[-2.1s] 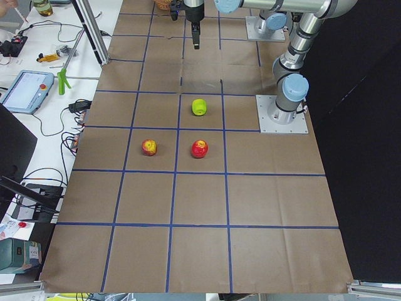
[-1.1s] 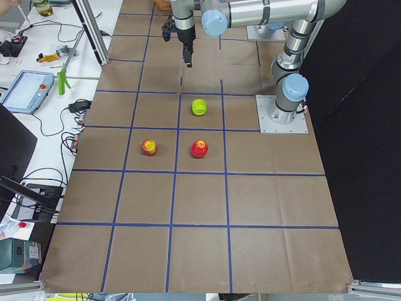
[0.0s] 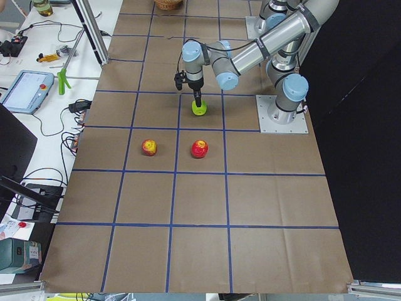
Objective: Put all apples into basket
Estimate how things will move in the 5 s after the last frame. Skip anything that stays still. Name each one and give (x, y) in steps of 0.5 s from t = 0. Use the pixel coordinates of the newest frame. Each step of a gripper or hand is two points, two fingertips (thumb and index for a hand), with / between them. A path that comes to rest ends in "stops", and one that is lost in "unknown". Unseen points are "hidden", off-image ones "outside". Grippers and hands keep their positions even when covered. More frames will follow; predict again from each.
green apple: (199, 107) (199, 107) (198, 106) (196, 102) (191, 86) (185, 58) (183, 50) (182, 53) (181, 55) stops
human hand: (13, 5)/(16, 4) (10, 7)/(13, 5) (11, 8)/(14, 5) (22, 8)/(25, 5) (29, 8)/(33, 4) outside outside outside outside outside outside
robot's left gripper: (199, 106)/(197, 94) (199, 109)/(198, 97) (199, 112)/(198, 100) (199, 113)/(198, 104) (190, 90)/(190, 81) (185, 58)/(187, 50) (180, 56)/(183, 49) (180, 61)/(182, 54) (175, 57)/(179, 47) (167, 68)/(169, 56) (177, 123)/(180, 107)
robot's right gripper: outside outside outside outside outside outside outside outside (195, 1)/outside (192, 22)/(193, 14) (187, 34)/(189, 27)

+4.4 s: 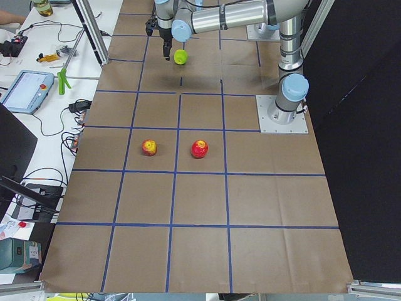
red apple: (199, 149) (199, 149) (199, 149) (199, 149) (199, 149) (198, 149) (197, 149) (194, 129) (192, 92) (186, 78) (181, 64)
robot's left gripper: (168, 60)/(170, 48) (172, 109)/(175, 95) (190, 150)/(193, 134) (196, 154)/(199, 138) (199, 156)/(201, 140) (201, 155)/(204, 140) (199, 155)/(201, 144) (194, 136)/(196, 125) (194, 84)/(196, 76) (187, 62)/(189, 54) (179, 60)/(182, 53)
robot's right gripper: (193, 17)/(195, 8) (189, 31)/(190, 24) (181, 45)/(184, 37) (178, 55)/(182, 47) (180, 60)/(183, 53) (174, 46)/(176, 40) (169, 8)/(170, 2) outside outside outside outside

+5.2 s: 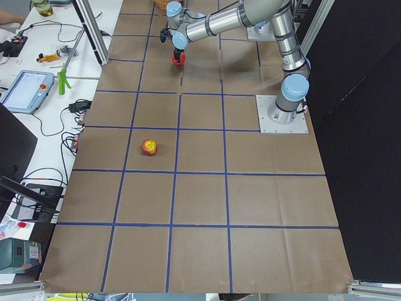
red apple: (179, 58) (179, 58) (179, 58) (179, 58) (176, 54) (172, 48) (168, 30) (163, 1) hidden hidden hidden
red-yellow apple: (149, 147) (149, 147) (149, 147) (149, 147) (149, 147) (149, 147) (149, 146) (151, 133) (163, 97) (176, 60) (177, 59)
robot's left gripper: (179, 62)/(181, 54) (170, 56)/(172, 45) (155, 99)/(160, 85) (146, 146)/(151, 131) (139, 153)/(145, 138) (142, 153)/(147, 138) (147, 157)/(151, 144) (147, 139)/(150, 129) (158, 77)/(161, 69) (174, 64)/(176, 57) (177, 64)/(179, 56)
robot's right gripper: outside outside (174, 20)/(177, 12) (176, 47)/(178, 40) (178, 59)/(180, 52) (177, 58)/(179, 52) (165, 33)/(168, 27) outside outside outside outside

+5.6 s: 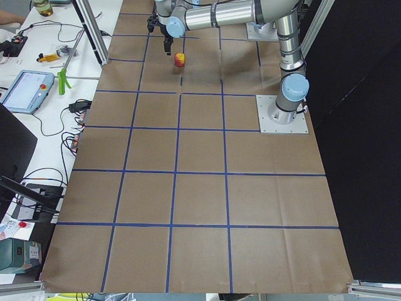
red-yellow apple: (179, 60) (179, 60) (179, 60) (179, 60) (179, 60) (172, 40) (165, 23) hidden hidden hidden hidden
robot's left gripper: (169, 55)/(171, 44) (176, 49)/(176, 36) (193, 47)/(191, 34) (194, 52)/(191, 39) stops
robot's right gripper: outside outside (167, 24)/(169, 15) (173, 54)/(176, 45) (179, 64)/(181, 56) (171, 51)/(173, 45) (164, 15)/(166, 9) outside outside outside outside

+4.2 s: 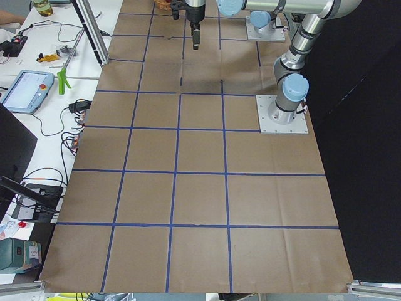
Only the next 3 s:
robot's right gripper: (170, 0)/outside outside outside outside outside outside outside

